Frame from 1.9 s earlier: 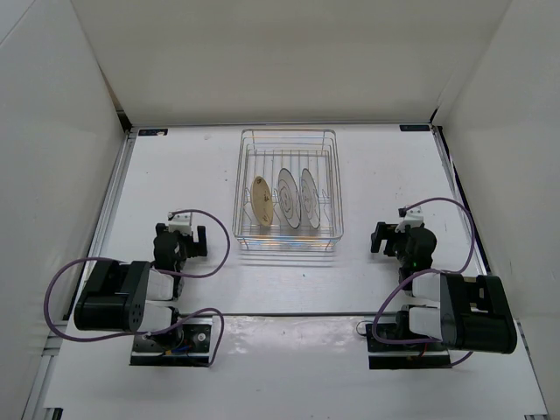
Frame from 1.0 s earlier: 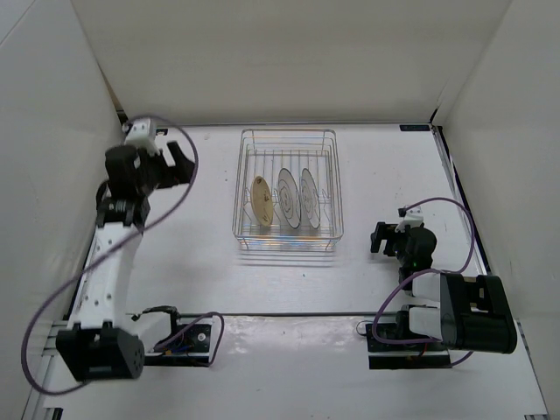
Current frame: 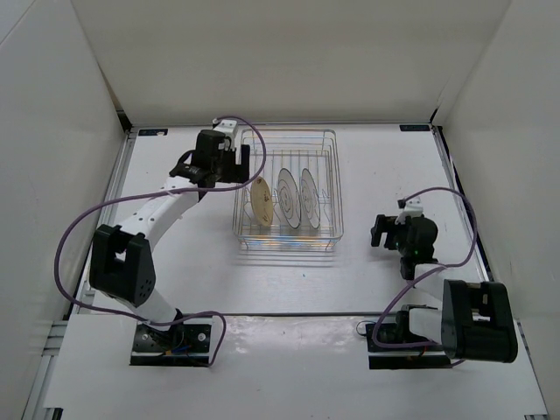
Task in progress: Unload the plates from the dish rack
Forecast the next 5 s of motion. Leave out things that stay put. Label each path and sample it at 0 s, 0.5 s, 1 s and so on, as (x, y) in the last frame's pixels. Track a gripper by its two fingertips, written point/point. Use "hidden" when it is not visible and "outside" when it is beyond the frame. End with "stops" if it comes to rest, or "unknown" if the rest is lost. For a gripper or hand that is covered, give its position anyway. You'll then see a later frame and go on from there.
small tan plate: (262, 201) (262, 201) (262, 201) (262, 201) (262, 201) (266, 195) (273, 184) (271, 183) (264, 277) (273, 280) (269, 281)
white plate with dark rim: (310, 199) (310, 199) (310, 199) (310, 199) (310, 199) (311, 201) (314, 205) stops
robot's left gripper: (221, 169)/(248, 172) (221, 163)/(248, 167) (233, 177)/(259, 183) (240, 183)/(265, 191) (249, 188)/(262, 192) (253, 188)/(258, 190) (260, 179)/(263, 181) (260, 165)/(262, 166) (254, 257)/(255, 258) (262, 266)/(266, 266) (247, 259)/(273, 259)

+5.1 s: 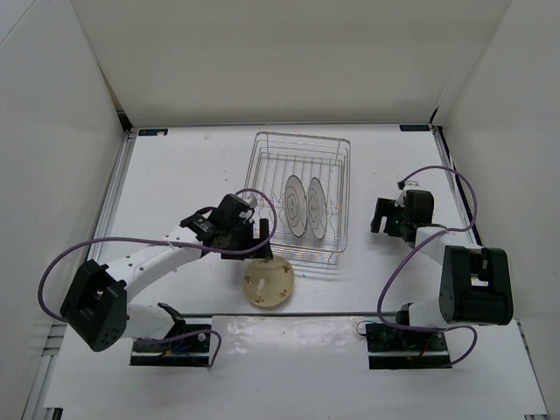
white plate with dark rim: (317, 208) (317, 208) (316, 208) (316, 208) (315, 209) (314, 208) (315, 205) (316, 194) (343, 154) (393, 195) (383, 219)
robot's left gripper: (246, 257)/(272, 257) (240, 201)/(270, 204) (213, 225)/(241, 231) (207, 219)/(235, 224) (205, 220)/(234, 224) (205, 220)/(234, 223) (208, 220)/(236, 224) (213, 221)/(240, 225) stops
robot's right gripper: (373, 224)/(397, 227) (373, 224)/(397, 227) (382, 231)/(408, 237) (387, 188)/(412, 199) (354, 187)/(370, 192) (303, 195)/(316, 192) (304, 201)/(306, 200) (304, 189)/(305, 189) (338, 157)/(338, 157) (383, 201)/(384, 201) (371, 215)/(371, 215)

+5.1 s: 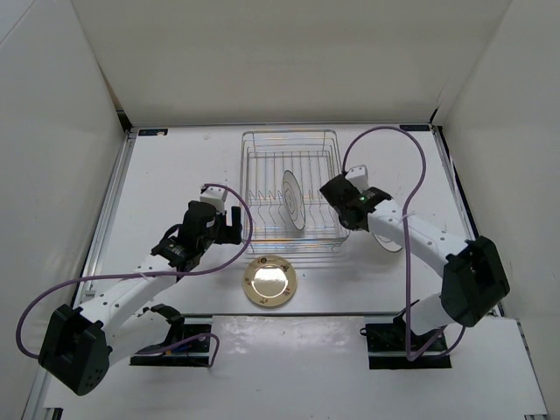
white plate with dark rim: (382, 222) (389, 238) (381, 242) stops
white plate with dark rim: (294, 200) (293, 200) (292, 200) (292, 200) (292, 200) (292, 200) (291, 197) (297, 178) (346, 155) (380, 205) (391, 235)
robot's right gripper: (371, 220)/(371, 220) (363, 234)/(376, 233) (354, 210)/(378, 208) (315, 191)/(340, 185) (276, 200)/(297, 187) (269, 194)/(287, 183) (280, 193)/(282, 192) (276, 177)/(277, 176) (344, 151)/(344, 151) (368, 202)/(368, 202) (379, 230)/(379, 230)

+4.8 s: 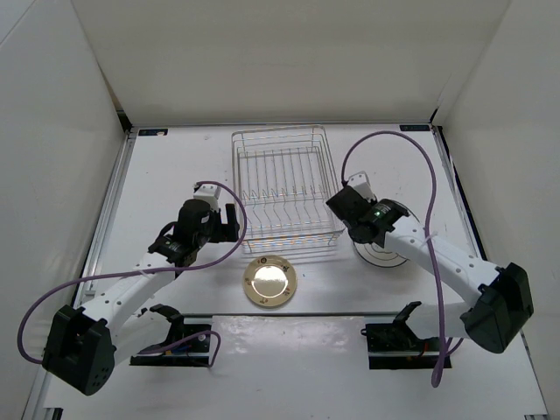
white plate with dark rim: (390, 230) (393, 243) (397, 249) (399, 250) (399, 250) (399, 250) (397, 250) (396, 249) (390, 243) (383, 237) (382, 237)
robot's right gripper: (378, 226)/(378, 226) (378, 235)/(378, 235) (375, 239)/(378, 239) (354, 216)/(374, 213) (401, 236)/(425, 243) (405, 269)/(406, 269) (386, 254)/(386, 254) (421, 250)/(434, 263) (411, 268)/(418, 275) (400, 256)/(405, 261) (404, 227)/(427, 247)

